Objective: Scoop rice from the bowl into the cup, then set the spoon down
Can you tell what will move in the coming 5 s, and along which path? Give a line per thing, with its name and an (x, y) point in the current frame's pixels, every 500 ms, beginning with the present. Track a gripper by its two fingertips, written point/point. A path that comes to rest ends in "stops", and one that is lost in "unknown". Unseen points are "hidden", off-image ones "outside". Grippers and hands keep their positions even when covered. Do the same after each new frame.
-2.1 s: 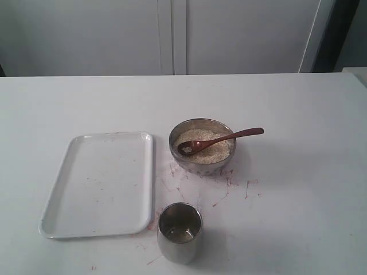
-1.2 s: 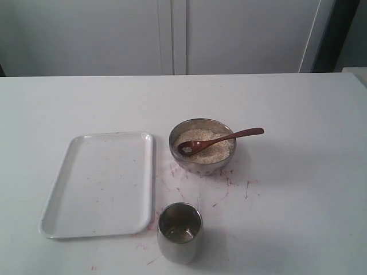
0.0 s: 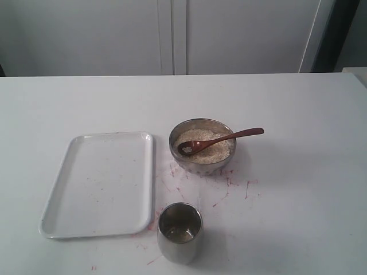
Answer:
robot's right gripper: outside outside outside outside outside outside outside outside (293, 27)/(293, 27) (277, 71)/(277, 71) (261, 102)/(261, 102)

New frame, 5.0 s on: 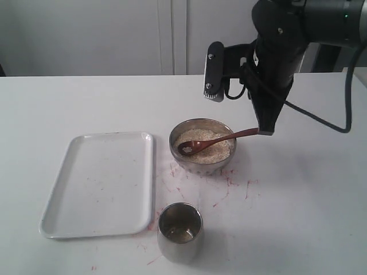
brown wooden spoon: (218, 140) (218, 140) (218, 140) (218, 140) (218, 140) (218, 140) (218, 140) (218, 140) (218, 140) (218, 140) (220, 128)
robot's right gripper: (261, 102)/(261, 102) (267, 118)/(267, 118) (259, 128)/(259, 128) (249, 121)/(249, 121) (250, 136)/(242, 111) (245, 142)/(237, 118) (250, 146)/(242, 125) (249, 148)/(242, 126) (244, 145)/(240, 129) (243, 142)/(240, 133) (245, 135)/(243, 128)

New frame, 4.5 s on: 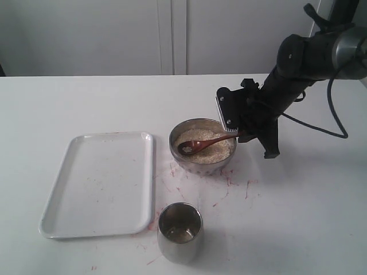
brown wooden spoon: (218, 140) (220, 128) (224, 117) (233, 105) (243, 93) (238, 105) (233, 117) (228, 129) (226, 131) (224, 133) (223, 134)
robot's right gripper: (243, 142)/(240, 133) (245, 135)/(243, 128) (257, 118)/(254, 110) (268, 94)/(265, 85) (280, 89)/(278, 79) (274, 111)/(270, 102) (267, 117)/(263, 109) (262, 117)/(258, 109) (252, 123)/(248, 115) (250, 125)/(247, 116) (255, 133)/(253, 124)

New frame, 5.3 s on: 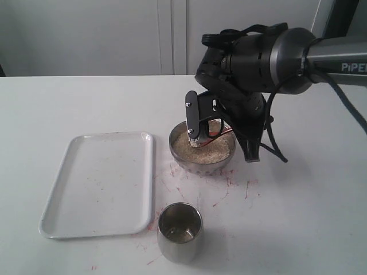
brown wooden spoon: (224, 133) (228, 136) (228, 130) (229, 126) (231, 128) (239, 149) (234, 169) (229, 175) (231, 187) (226, 195) (220, 189)
robot's right gripper: (253, 131)/(252, 122) (259, 143)/(259, 134) (254, 140)/(255, 131) (260, 135)/(261, 126) (266, 137)/(267, 128) (284, 147)/(282, 135) (277, 171)/(273, 159) (274, 171)/(270, 159) (277, 182)/(272, 170) (270, 185)/(264, 173) (264, 176)/(257, 164)

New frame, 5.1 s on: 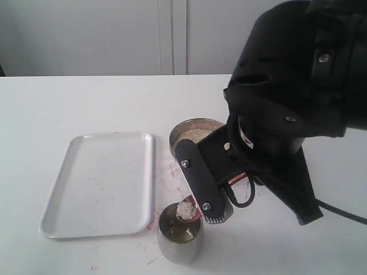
brown wooden spoon: (220, 188) (215, 186) (213, 189) (209, 188) (209, 184) (209, 182) (210, 180) (212, 177) (214, 173) (212, 169) (198, 158)
robot's right gripper: (264, 172)/(257, 161) (259, 167)/(251, 156) (258, 166)/(250, 155) (247, 163)/(238, 153) (249, 160)/(240, 150) (264, 158)/(255, 147) (261, 157)/(252, 147) (254, 156)/(245, 146) (246, 147)/(235, 138) (245, 148)/(235, 139) (242, 150)/(237, 138)

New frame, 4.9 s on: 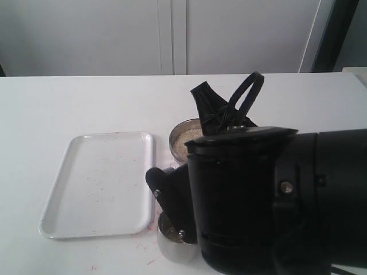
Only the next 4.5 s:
brown wooden spoon: (204, 162) (178, 143) (136, 115) (115, 92) (109, 74) (101, 55) (88, 41) (80, 44) (75, 80) (69, 121)
robot's right gripper: (243, 150)/(236, 138) (220, 143)/(223, 130) (167, 152)/(179, 142) (113, 147)/(129, 143) (99, 108)/(114, 112) (86, 78)/(99, 87) (59, 62)/(73, 71) (72, 90)/(86, 91) (89, 118)/(101, 114) (79, 155)/(91, 150)

